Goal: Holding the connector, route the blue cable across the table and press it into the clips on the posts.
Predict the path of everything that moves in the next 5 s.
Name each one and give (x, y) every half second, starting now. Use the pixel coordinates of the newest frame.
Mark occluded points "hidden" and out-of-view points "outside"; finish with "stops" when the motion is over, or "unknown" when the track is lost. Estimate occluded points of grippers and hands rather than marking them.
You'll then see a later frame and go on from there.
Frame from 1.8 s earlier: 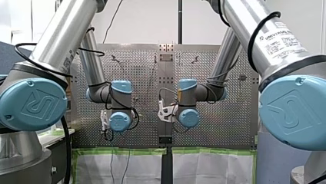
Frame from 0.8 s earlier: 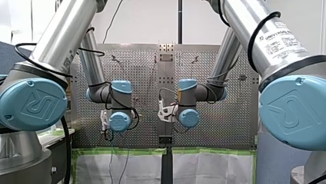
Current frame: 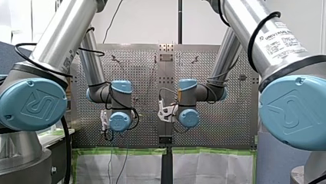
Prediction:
blue cable with connector: (126, 151) (127, 151) (127, 151) (127, 151) (127, 151) (125, 150) (123, 144) (122, 141) (120, 136) (116, 131) (113, 126)
robot's left gripper: (133, 111) (133, 111) (133, 111) (133, 111) (133, 111) (128, 111) (126, 102) (129, 102) (122, 96) (116, 86) (113, 71)
robot's right gripper: (174, 110) (174, 110) (174, 110) (174, 110) (174, 110) (174, 112) (175, 126) (171, 118) (162, 94) (155, 76) (149, 75)

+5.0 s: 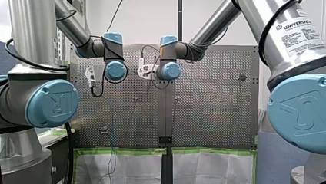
blue cable with connector: (113, 126) (110, 121) (107, 117) (105, 115) (104, 113) (103, 111) (103, 111) (104, 112) (106, 111) (107, 111) (111, 111)
robot's left gripper: (113, 71) (108, 68) (107, 61) (105, 58) (104, 58) (104, 59) (102, 61) (106, 67) (102, 70) (101, 69) (106, 69)
robot's right gripper: (149, 75) (145, 71) (143, 69) (142, 67) (139, 62) (140, 48) (142, 48) (144, 51) (143, 51) (141, 59) (142, 67)

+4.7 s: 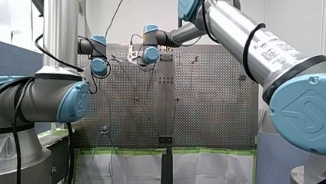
blue cable with connector: (109, 111) (111, 111) (107, 111) (109, 112) (109, 111) (107, 111) (106, 112) (104, 112) (98, 115) (95, 118) (96, 120)
robot's left gripper: (102, 70) (106, 68) (110, 61) (120, 62) (123, 56) (123, 59) (122, 58) (122, 60) (120, 68) (120, 86) (121, 98)
robot's right gripper: (141, 63) (143, 67) (144, 67) (145, 68) (145, 68) (145, 69) (145, 69) (145, 70) (147, 82) (149, 91) (149, 96)

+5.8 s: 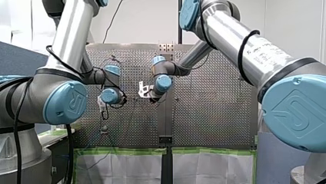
blue cable with connector: (98, 125) (97, 124) (97, 123) (97, 124) (97, 124) (101, 120) (104, 114) (105, 111) (105, 110) stops
robot's left gripper: (125, 98) (126, 98) (125, 97) (123, 100) (124, 100) (128, 97) (140, 96) (144, 94) (146, 97) stops
robot's right gripper: (152, 99) (156, 98) (160, 96) (160, 96) (161, 97) (161, 97) (161, 96) stops

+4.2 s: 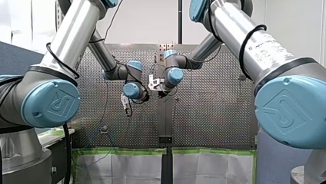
blue cable with connector: (105, 109) (106, 108) (106, 107) (106, 102) (105, 96) (104, 90) (105, 90) (107, 88) (108, 87) stops
robot's left gripper: (147, 95) (148, 95) (147, 95) (145, 83) (143, 68) (142, 56) (144, 61) (147, 63) (147, 60) (146, 61) (146, 64)
robot's right gripper: (160, 94) (160, 94) (160, 94) (161, 80) (163, 64) (164, 57) (166, 58) (168, 60) (173, 58) (177, 58) (177, 58)

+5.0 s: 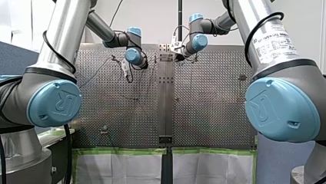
blue cable with connector: (110, 85) (111, 85) (112, 85) (115, 86) (118, 86) (119, 86) (120, 86) (120, 86) (120, 86) (121, 87) (122, 89)
robot's left gripper: (146, 64) (145, 63) (148, 57) (157, 48) (163, 50) (166, 54) (167, 56) (168, 59) (168, 57) (166, 60) (165, 69)
robot's right gripper: (177, 58) (181, 59) (183, 59) (184, 58) (185, 57) (186, 56) (186, 57) (186, 57) (187, 57) (187, 57) (187, 65)

